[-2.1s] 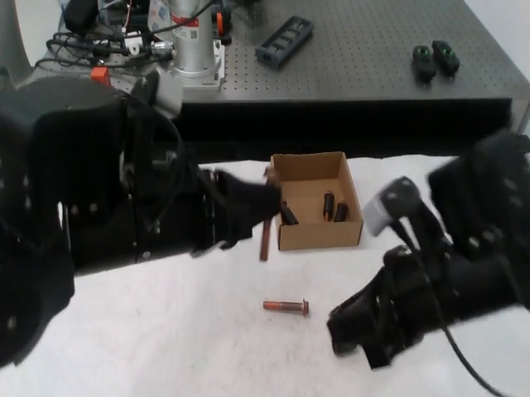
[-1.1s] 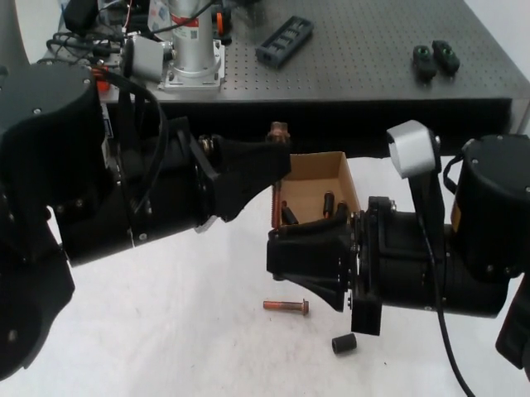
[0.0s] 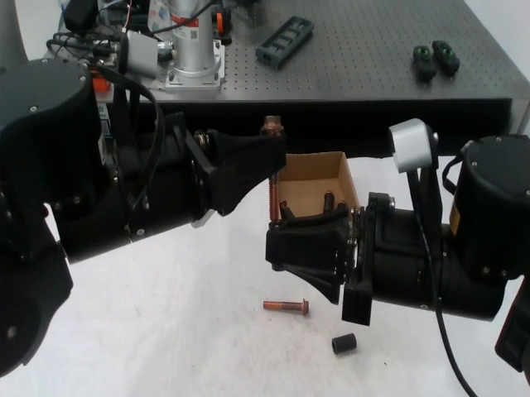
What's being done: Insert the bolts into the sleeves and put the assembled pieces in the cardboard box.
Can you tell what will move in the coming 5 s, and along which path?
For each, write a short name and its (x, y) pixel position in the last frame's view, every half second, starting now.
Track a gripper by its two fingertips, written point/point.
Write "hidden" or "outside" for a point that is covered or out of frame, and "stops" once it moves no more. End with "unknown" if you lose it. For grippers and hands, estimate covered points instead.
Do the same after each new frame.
copper bolt: (273, 168) (274, 175) (277, 176) (277, 169) (275, 166) (276, 169) (279, 175) (280, 179) (290, 202) (310, 183) (321, 177)
black sleeve: (277, 248) (278, 254) (279, 265) (279, 249) (278, 245) (278, 248) (279, 270) (280, 242) (288, 216) (309, 178) (320, 173)
left gripper: (282, 152)/(277, 145) (283, 160)/(278, 152) (287, 161)/(282, 154) (286, 154)/(281, 146) (284, 151)/(279, 143) (285, 153)/(280, 146) (288, 160)/(283, 153) (290, 165)/(285, 157) (296, 173)/(276, 161) (293, 183)/(265, 170) (284, 208)/(258, 199)
right gripper: (268, 247)/(272, 237) (269, 252)/(272, 242) (270, 264)/(273, 253) (270, 248)/(273, 238) (269, 243)/(273, 234) (269, 247)/(273, 237) (270, 269)/(273, 259) (271, 240)/(275, 230) (280, 216)/(283, 207) (298, 181)/(301, 172) (306, 172)/(310, 164)

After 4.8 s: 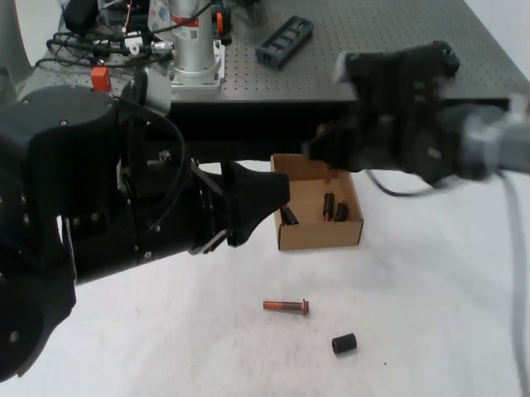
copper bolt: (326, 153) (316, 202) (315, 205) (315, 205) (315, 205) hidden hidden hidden hidden (315, 205) (315, 205)
black sleeve: (325, 149) (315, 198) (314, 202) (314, 202) (314, 202) hidden hidden hidden hidden (314, 202) (314, 202)
copper bolt: (287, 307) (287, 307) (287, 307) (287, 307) (287, 307) (287, 307) (287, 307) (288, 304) (293, 291) (295, 176) (316, 150)
black sleeve: (344, 343) (344, 343) (344, 343) hidden hidden hidden hidden (394, 237) (382, 235) (353, 258) (312, 234)
left gripper: (287, 189)/(259, 179) (276, 236)/(253, 228) (258, 270)/(238, 259) (259, 273)/(240, 263) (261, 282)/(244, 270) (273, 297)/(261, 281) (284, 312)/(278, 292) (294, 320)/(293, 298) (301, 297)/(299, 286) (304, 169)/(299, 161) (323, 136)/(317, 128)
right gripper: (312, 153)/(316, 146) (302, 184)/(310, 176) (319, 201)/(333, 188) (343, 361)/(342, 333) (348, 357)/(347, 330) (364, 320)/(364, 300) (379, 283)/(381, 269) (389, 254)/(393, 244) (377, 252)/(381, 243) (345, 274)/(350, 266) (303, 249)/(308, 242)

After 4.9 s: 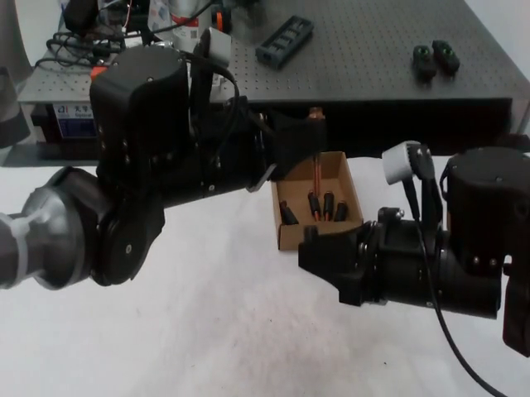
copper bolt: (316, 151) (316, 147) (331, 158) (346, 170) (331, 174) (316, 182) (297, 202) (293, 206) stops
black sleeve: (311, 241) (316, 205) (331, 183) (347, 161) (331, 167) (314, 176) (295, 196) (291, 200) stops
left gripper: (323, 136)/(317, 128) (323, 132)/(317, 125) (330, 144)/(314, 136) (337, 156)/(311, 147) (260, 252)/(245, 223) (191, 340)/(184, 293) (154, 387)/(140, 344) (128, 395)/(111, 358) (128, 395)/(111, 359) (128, 395)/(111, 359) (122, 395)/(108, 383)
right gripper: (302, 256)/(307, 249) (305, 222)/(310, 215) (322, 195)/(327, 187) (340, 168)/(344, 160) (321, 172)/(326, 163) (306, 173)/(314, 164) (308, 165)/(324, 155) (401, 313)/(381, 263) (414, 395)/(402, 385) outside (426, 395)/(413, 384)

